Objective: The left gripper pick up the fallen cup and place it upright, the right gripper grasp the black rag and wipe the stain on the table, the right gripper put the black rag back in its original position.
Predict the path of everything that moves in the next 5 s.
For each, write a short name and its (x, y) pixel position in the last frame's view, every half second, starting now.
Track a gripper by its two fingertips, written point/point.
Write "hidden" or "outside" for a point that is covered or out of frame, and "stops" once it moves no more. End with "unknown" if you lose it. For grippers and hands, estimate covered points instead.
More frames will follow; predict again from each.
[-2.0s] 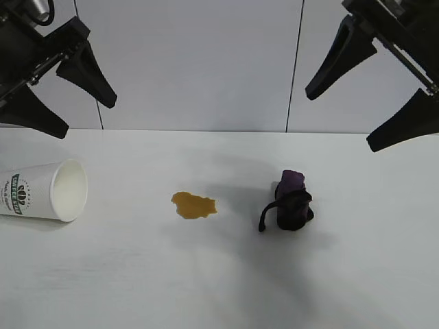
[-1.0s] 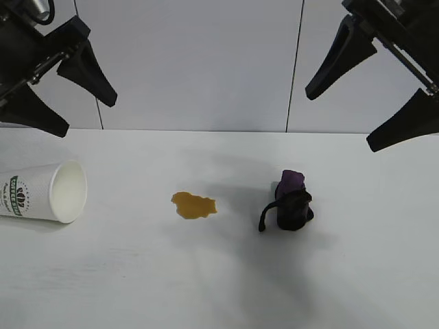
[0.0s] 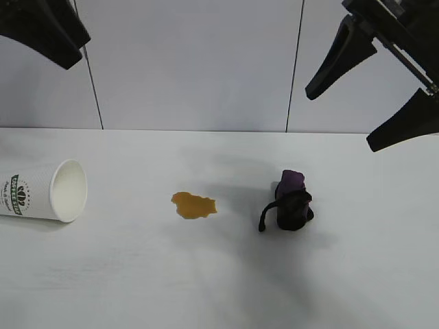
white paper cup: (40, 191) (40, 191) (40, 192) (40, 192) (40, 192) (39, 192) (48, 188) (80, 161) (102, 113) (95, 110) (89, 151)
left gripper: (74, 63)/(86, 43) (73, 98)/(88, 63) (45, 145)/(71, 96) (39, 177)/(69, 127) (37, 203)/(70, 156) (37, 218)/(71, 172) (55, 212)/(80, 167) (96, 180)/(104, 140) (123, 113)/(114, 87) (112, 102)/(99, 79) (106, 148)/(91, 118)

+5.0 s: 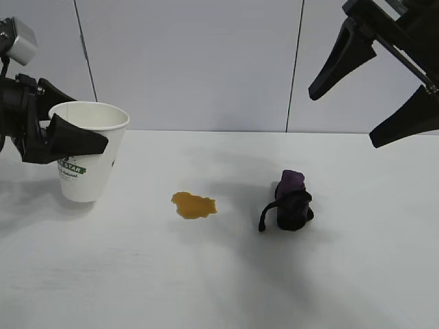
white paper cup: (89, 149) (89, 171) (85, 174) (75, 179) (74, 178) (73, 178) (71, 179) stops
left gripper: (106, 147)/(91, 117) (107, 169)/(91, 138) (105, 173)/(87, 140) (103, 175)/(78, 144) (102, 175)/(75, 145) (99, 170)/(74, 143) (89, 168)/(64, 139) (74, 146)/(49, 122) (58, 123)/(34, 104) outside outside

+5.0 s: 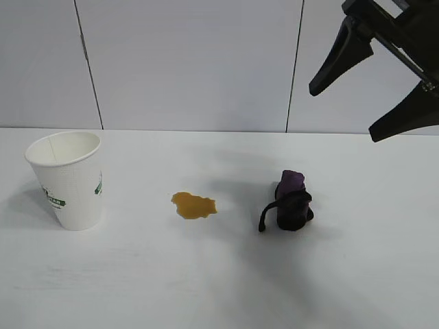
black and purple rag: (291, 202) (291, 202) (291, 202) (291, 202) (291, 202) (291, 202) (291, 202) (291, 202) (291, 202) (291, 203) (288, 193)
right gripper: (311, 90)/(372, 136) (311, 90)/(372, 135) (311, 90)/(372, 135) (311, 90)/(372, 134) (311, 90)/(372, 135) (315, 96)/(376, 138) (332, 125)/(397, 151) (305, 163)/(365, 181) (291, 188)/(346, 197) (278, 212)/(327, 213) (288, 203)/(298, 203)

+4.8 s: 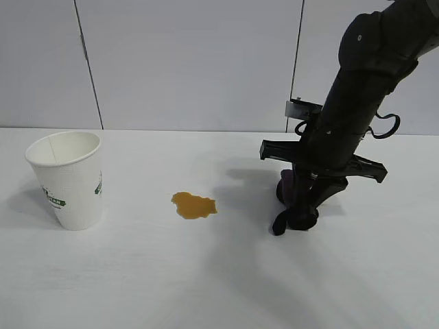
black and purple rag: (296, 202) (280, 183) (238, 176) (185, 192) (166, 205) (176, 211) (199, 214) (205, 212) (185, 207) (173, 204) (212, 203)
right gripper: (295, 213)/(307, 213) (280, 192)/(289, 192) (238, 183)/(246, 183) (185, 198)/(193, 199) (164, 213)/(172, 214) (175, 220)/(184, 221) (202, 224)/(210, 224) (206, 220)/(214, 220) (182, 214)/(190, 215) (168, 212)/(177, 214) (211, 211)/(220, 212)

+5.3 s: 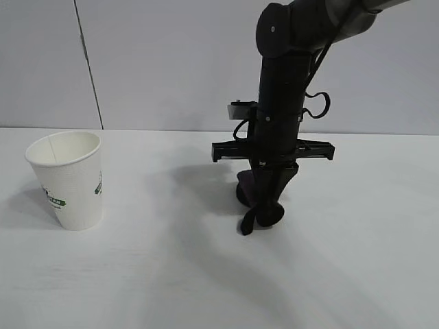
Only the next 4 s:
black and purple rag: (259, 200) (245, 203) stops
right gripper: (262, 207)/(272, 207) (245, 208)/(254, 208) (218, 203)/(267, 208) (203, 134)/(265, 149) (205, 51)/(272, 73) outside outside outside outside

